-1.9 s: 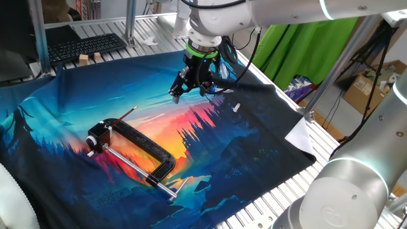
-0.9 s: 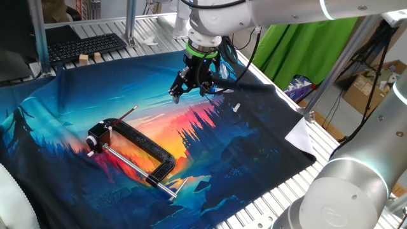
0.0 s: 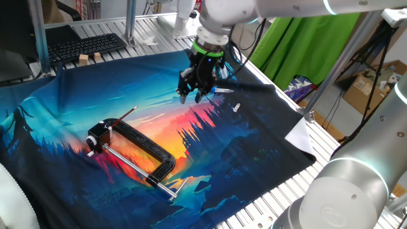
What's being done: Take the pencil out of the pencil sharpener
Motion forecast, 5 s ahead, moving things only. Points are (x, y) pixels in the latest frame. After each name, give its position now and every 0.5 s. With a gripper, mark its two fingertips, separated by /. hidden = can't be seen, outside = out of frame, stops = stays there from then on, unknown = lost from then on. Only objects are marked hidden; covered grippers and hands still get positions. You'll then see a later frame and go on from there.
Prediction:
gripper: (180, 103)/(198, 101) (186, 103)/(191, 104) (188, 104)/(188, 104) (189, 104)/(189, 104) (189, 104)/(189, 104) (186, 105)/(186, 105) (184, 106)/(186, 106) (180, 106)/(185, 108) (171, 107)/(176, 109) (161, 108)/(167, 110) (155, 107)/(160, 109)

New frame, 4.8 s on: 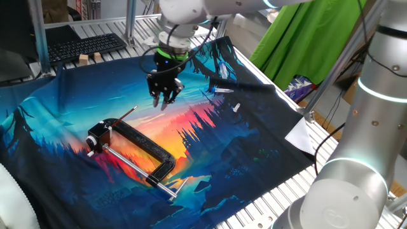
gripper: (157, 107)/(162, 110) (149, 108)/(154, 110) (146, 110)/(151, 112) (145, 112)/(150, 115) (144, 112)/(149, 114) (142, 110)/(152, 115) (140, 109)/(155, 116) (140, 109)/(155, 116) (140, 109)/(154, 116) (140, 110)/(150, 115) (132, 107)/(145, 114)

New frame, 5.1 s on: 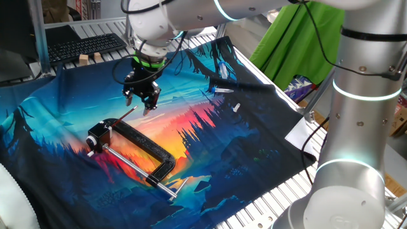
gripper: (130, 106)/(144, 114) (125, 110)/(136, 116) (121, 113)/(131, 119) (120, 115)/(129, 120) (119, 116)/(129, 121) (119, 117)/(128, 122) (119, 117)/(129, 122) (119, 117)/(129, 122) (122, 118)/(126, 121) stops

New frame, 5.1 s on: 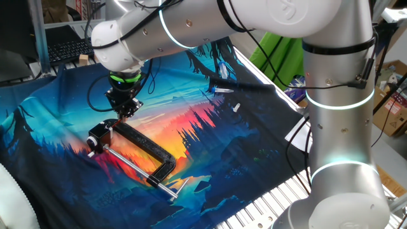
red and black pencil: (121, 119) (121, 119) (121, 119) (121, 118) (121, 118) (121, 118) (123, 115) (127, 112) (129, 109) (133, 106) (137, 102)
gripper: (123, 119)/(124, 120) (123, 119)/(125, 120) (123, 118)/(124, 119) (123, 118)/(124, 119) (122, 117)/(124, 118) (123, 116)/(124, 117) (124, 115)/(125, 116) (127, 112)/(129, 112) (128, 110)/(130, 110) (131, 105)/(132, 105) (137, 101)/(138, 102)

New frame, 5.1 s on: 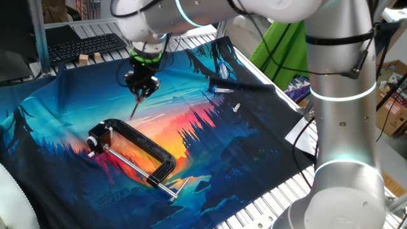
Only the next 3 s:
red and black pencil: (138, 101) (150, 100) (161, 102) (168, 103) (171, 107) (173, 112) (174, 114)
gripper: (137, 101)/(138, 102) (145, 100)/(147, 100) (156, 101)/(157, 101) (163, 103)/(165, 102) (167, 104)/(168, 103) (166, 104)/(171, 102) (169, 103)/(177, 100)

